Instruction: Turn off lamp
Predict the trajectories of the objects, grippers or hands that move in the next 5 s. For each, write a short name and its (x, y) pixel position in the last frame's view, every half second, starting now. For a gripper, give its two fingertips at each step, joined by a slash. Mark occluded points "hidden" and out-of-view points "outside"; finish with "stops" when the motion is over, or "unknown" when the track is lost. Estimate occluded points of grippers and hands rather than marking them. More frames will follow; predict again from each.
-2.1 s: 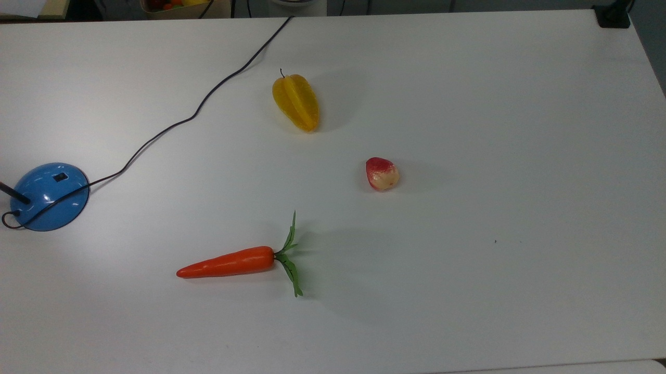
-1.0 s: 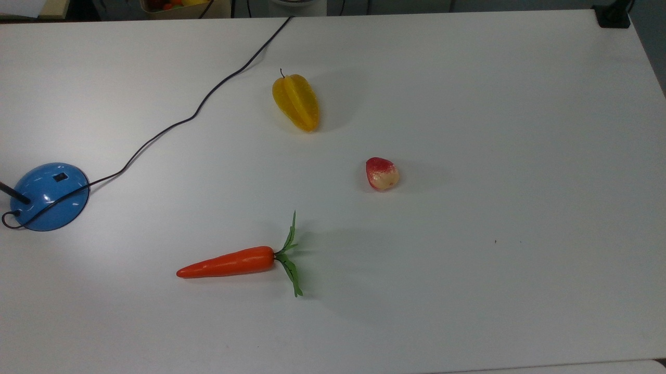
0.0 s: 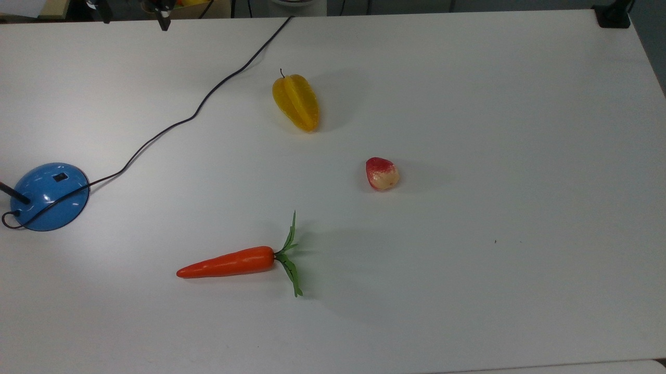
gripper: (110, 19)/(164, 26) (102, 39)/(147, 46) (84, 60)/(85, 60) (59, 115)/(59, 115) (51, 136)/(51, 136) (41, 152)/(41, 152) (47, 163)/(47, 164) (54, 168)/(54, 168) (57, 169)/(57, 169) (65, 176)/(65, 176) (65, 177)/(65, 177)

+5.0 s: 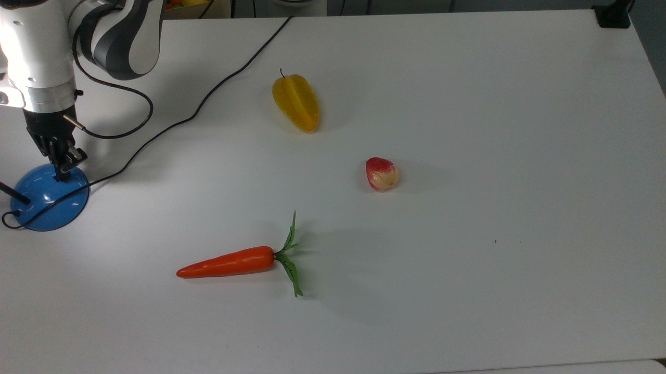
gripper: (65, 177)/(65, 177) (64, 177)/(65, 177) (63, 176)/(63, 176) (62, 175)/(62, 175) (61, 178)/(61, 178) (60, 179)/(60, 179) (60, 178)/(60, 178) (62, 177)/(62, 178) (73, 171)/(73, 171) (104, 145)/(105, 145) (159, 69)/(166, 70)

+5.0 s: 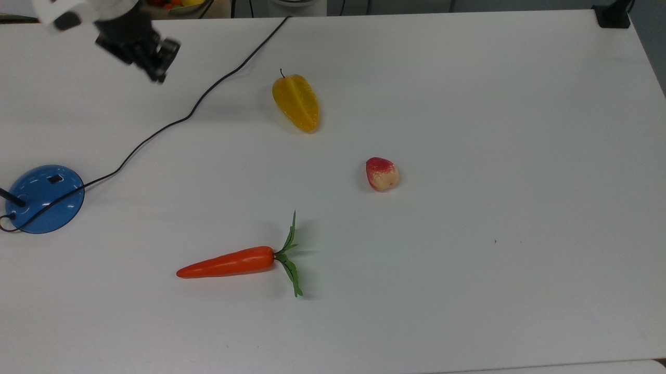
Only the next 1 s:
gripper: (155, 79)/(159, 79) outside outside

